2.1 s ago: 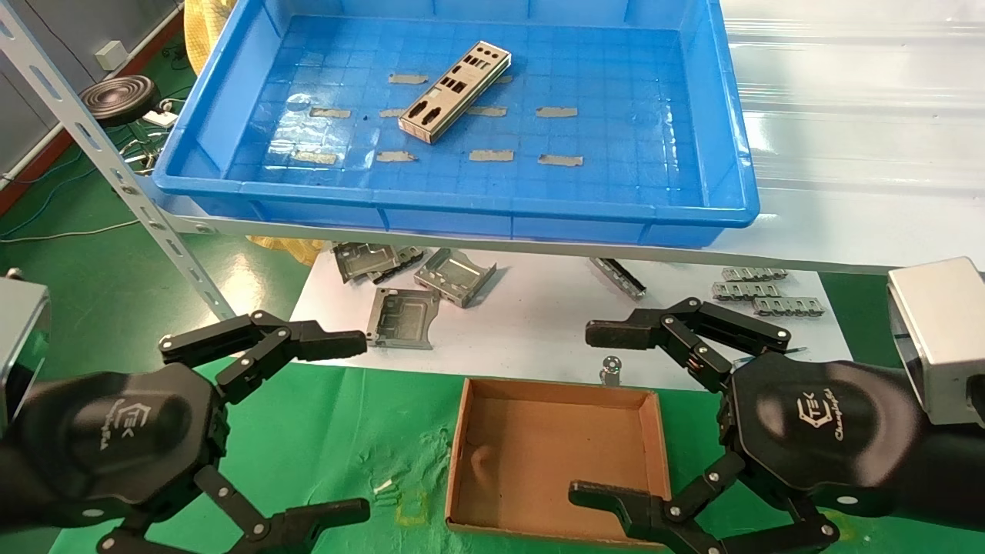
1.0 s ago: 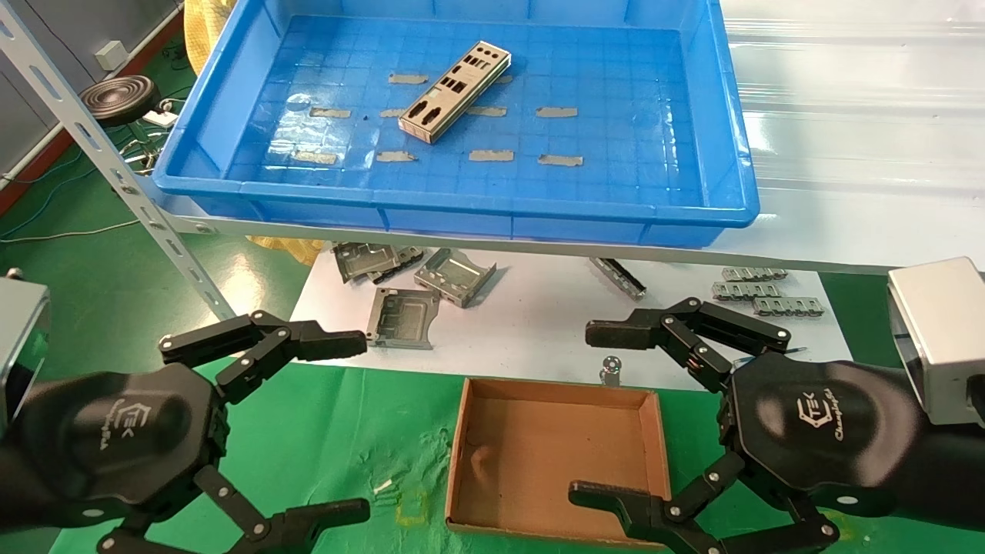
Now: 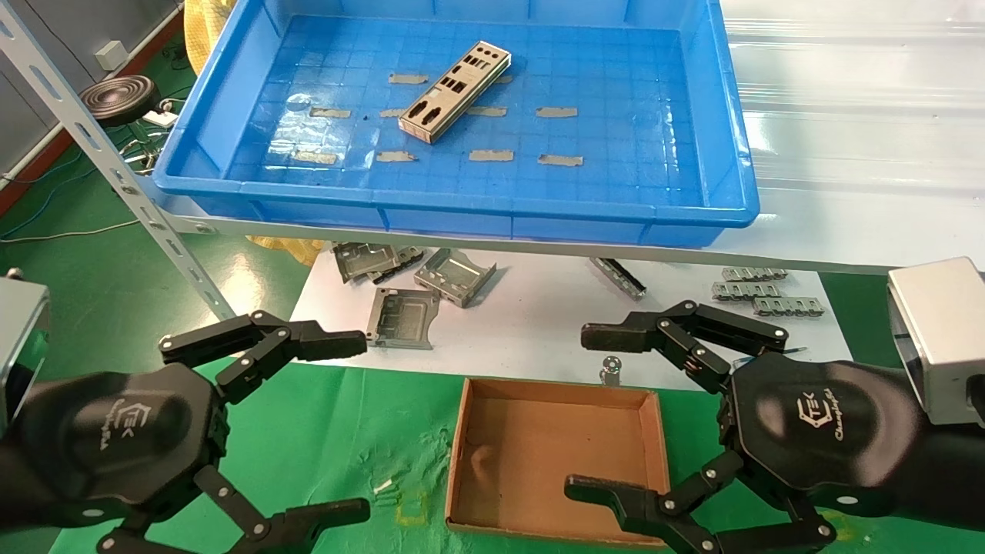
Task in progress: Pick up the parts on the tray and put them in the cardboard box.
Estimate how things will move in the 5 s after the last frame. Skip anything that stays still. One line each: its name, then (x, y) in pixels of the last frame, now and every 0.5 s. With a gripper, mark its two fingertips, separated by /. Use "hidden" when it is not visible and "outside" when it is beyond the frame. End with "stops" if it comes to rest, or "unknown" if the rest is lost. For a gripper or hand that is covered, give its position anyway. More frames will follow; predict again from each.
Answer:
robot's left gripper: (356, 494)/(356, 361) (356, 494)/(356, 361) (356, 494)/(356, 361) (356, 494)/(356, 361) (356, 494)/(356, 361) (386, 438)/(379, 316) (481, 191)/(454, 109) (498, 66)/(453, 14) (487, 85)/(441, 42) (485, 92)/(439, 54) (481, 89)/(443, 57)
robot's right gripper: (577, 496)/(582, 341) (564, 472)/(570, 355) (553, 433)/(556, 384) (551, 414)/(552, 402) (551, 412)/(552, 404) (551, 415)/(552, 400) (553, 437)/(557, 381) (567, 478)/(573, 351) (578, 497)/(583, 340) stops

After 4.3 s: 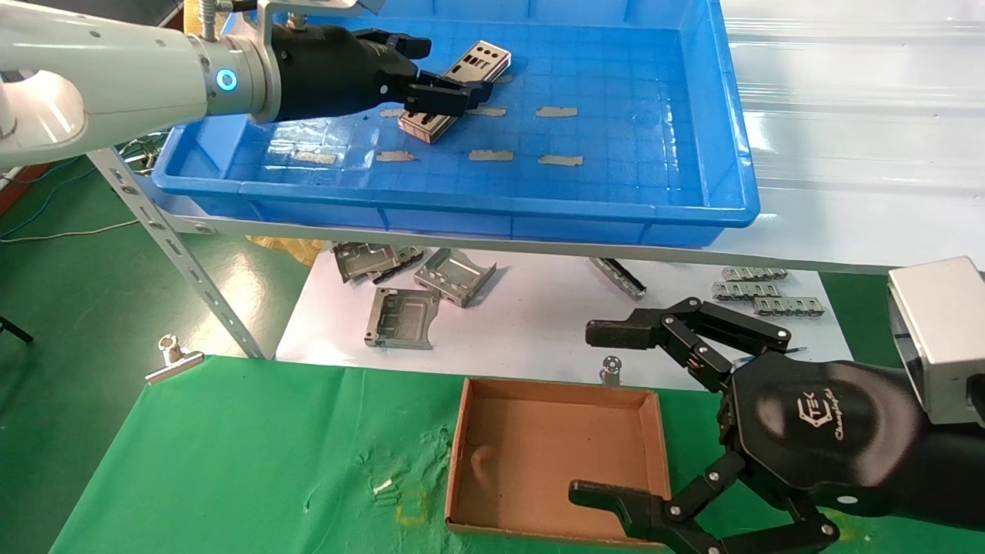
metal I/O shield plate: (456, 89) (454, 84) (452, 79) (450, 78) (450, 80) (450, 74) (450, 55) (451, 36) (502, 202) (554, 406) (560, 428)
robot's left gripper: (487, 90)/(440, 50) (483, 91)/(441, 56) (475, 83)/(448, 60) (470, 77)/(452, 61) (471, 76)/(449, 57) (475, 81)/(448, 58) (472, 72)/(453, 56) (472, 39)/(455, 23) (526, 125)/(516, 100) (561, 363)/(562, 332) (571, 433)/(572, 406)

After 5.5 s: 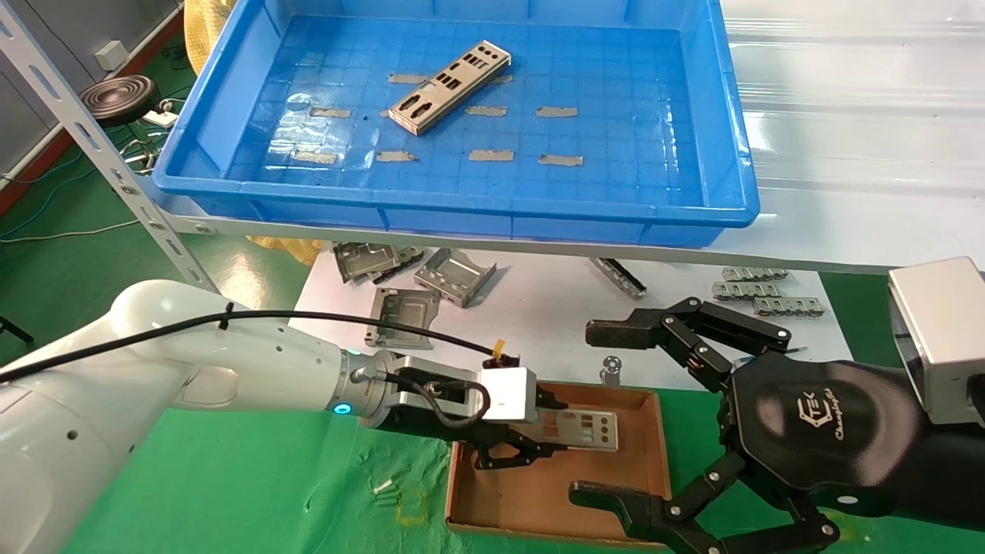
robot's left gripper: (567, 443)/(569, 418) (570, 444)/(571, 407) (582, 462)/(578, 395) (577, 465)/(569, 384) (553, 447)/(539, 363) (499, 431)/(485, 340) (429, 440)/(418, 335) (361, 489)/(360, 358) (351, 501)/(352, 364) (355, 496)/(355, 361) (357, 494)/(356, 360)

